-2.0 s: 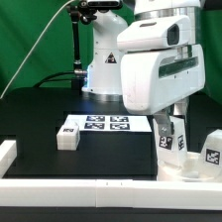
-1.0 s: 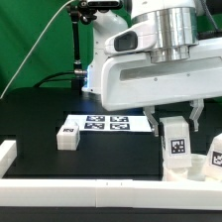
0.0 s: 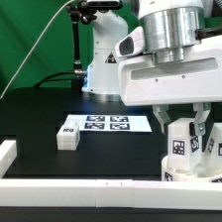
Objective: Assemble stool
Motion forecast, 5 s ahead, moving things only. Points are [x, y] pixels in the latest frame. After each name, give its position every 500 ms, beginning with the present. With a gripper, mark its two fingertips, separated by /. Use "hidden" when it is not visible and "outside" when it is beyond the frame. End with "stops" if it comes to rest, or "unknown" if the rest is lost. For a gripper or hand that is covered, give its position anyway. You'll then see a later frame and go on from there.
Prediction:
white stool leg: [185, 147] [184, 147] [188, 149] [191, 151] stops
white stool leg: [216, 149] [217, 151] [217, 152] [217, 153] [217, 153] [217, 153] [217, 153] [217, 153] [217, 153] [217, 153] [214, 149]
round white stool seat: [195, 172] [195, 173] [194, 173] [193, 173] [193, 173] [193, 173] [193, 173] [193, 173] [193, 173] [192, 173] [188, 172]
gripper: [174, 134]/[193, 135] [175, 134]/[189, 136] [160, 126]/[194, 128] [157, 125]/[201, 122] [157, 129]/[202, 121] [158, 130]/[197, 121] [173, 135]/[196, 124] [179, 138]/[184, 127] [203, 143]/[187, 131] [195, 143]/[186, 136] [190, 143]/[187, 137]

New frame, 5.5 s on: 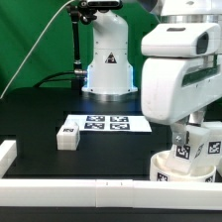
white stool leg: [188, 151] [189, 151] [200, 152] [207, 153] [209, 153] [210, 153] [212, 154] stops
white stool leg: [211, 146] [212, 145] [211, 143] [204, 142] [197, 142] stops
round white stool seat: [183, 171] [185, 170] [191, 171] [195, 172] [196, 174] stops
gripper: [183, 143]/[192, 136] [180, 142]/[197, 138] [189, 141]/[212, 139] [200, 142]/outside [204, 142]/outside [205, 140]/outside [194, 135]/outside [190, 132]/outside [194, 129]/outside [189, 131]/outside [205, 133]/outside

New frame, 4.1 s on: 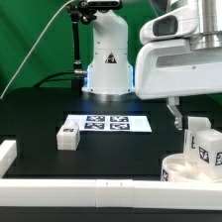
white stool leg: [196, 142] [196, 142] [196, 142] [196, 142] [196, 142] [198, 142] [201, 142] [202, 142] [202, 142] [203, 143] [200, 142]
gripper: [191, 129]/outside [190, 134]/outside [206, 134]/[220, 127] [216, 138]/[210, 129] outside/[205, 134] outside/[212, 138] outside/[212, 140] outside/[213, 140] [219, 147]/outside [216, 146]/outside [204, 147]/outside

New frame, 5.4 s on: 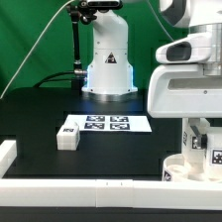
gripper: [208, 147]/outside [207, 147]/outside [210, 146]/outside [212, 145]/outside [207, 134]/outside [205, 135]/outside [206, 135]/outside [211, 138]/outside [213, 140]/outside outside outside/[213, 126]

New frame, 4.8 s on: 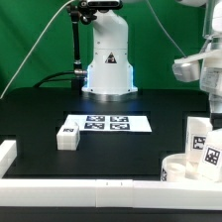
white stool leg: [215, 156] [216, 157] [216, 157] [217, 157] [217, 158] [218, 159] [219, 159] [217, 160] [215, 160] [206, 160] [203, 160]
white stool leg: [198, 142] [199, 142] [200, 142] [201, 142] [202, 142] [203, 142] [205, 142] [205, 141] [209, 140] [213, 144] [214, 146]
gripper: outside/[219, 126] outside/[208, 130] outside/[208, 137] outside/[211, 140] [220, 146]/[210, 140] [217, 146]/[213, 140] [214, 145]/[219, 141] [209, 144]/outside [205, 143]/outside [194, 144]/[219, 145] [184, 138]/outside

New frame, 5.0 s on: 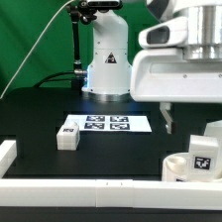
white stool leg: [68, 136] [68, 136] [68, 136] [68, 136] [68, 136] [68, 136] [68, 136] [68, 136] [68, 136] [65, 136] [63, 135]
gripper: [184, 138]/outside [127, 113]/[174, 115] [127, 120]/[173, 121] [101, 130]/[143, 132] [101, 130]/[143, 132] [63, 133]/[101, 135] [60, 133]/[99, 136] [40, 137]/[76, 141] [34, 139]/[69, 142] [30, 140]/[65, 143] [40, 138]/[76, 138]

